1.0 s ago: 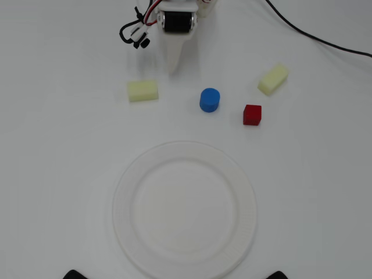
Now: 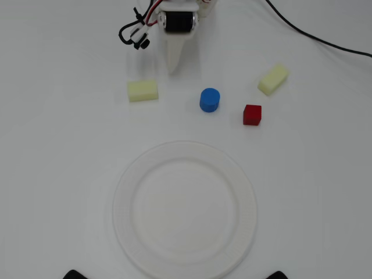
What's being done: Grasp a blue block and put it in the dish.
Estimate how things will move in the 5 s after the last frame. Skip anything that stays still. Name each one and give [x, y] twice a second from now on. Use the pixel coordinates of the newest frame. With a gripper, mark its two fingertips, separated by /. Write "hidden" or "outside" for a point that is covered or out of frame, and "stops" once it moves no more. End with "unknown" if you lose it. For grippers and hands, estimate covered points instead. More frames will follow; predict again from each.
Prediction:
blue cylindrical block: [210, 100] [210, 100] [210, 100] [210, 100] [207, 101] [193, 116] [174, 166] [188, 190] [189, 203] stops
white robot gripper: [171, 72]/[171, 70] [170, 74]/[170, 70] [205, 93]/[198, 67] [219, 112]/[209, 92] [212, 113]/[206, 98] [197, 129]/[192, 112] [178, 179]/[173, 161] [193, 203]/[187, 185] [192, 205]/[182, 181] [183, 155]/[173, 135] [188, 69]/[173, 63]

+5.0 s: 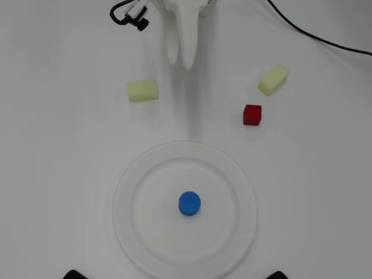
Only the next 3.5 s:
white robot gripper: [188, 69]/[173, 63] [186, 82]/[177, 69] [185, 88]/[179, 70] [181, 75]/[180, 69] [180, 71]/[180, 69] stops

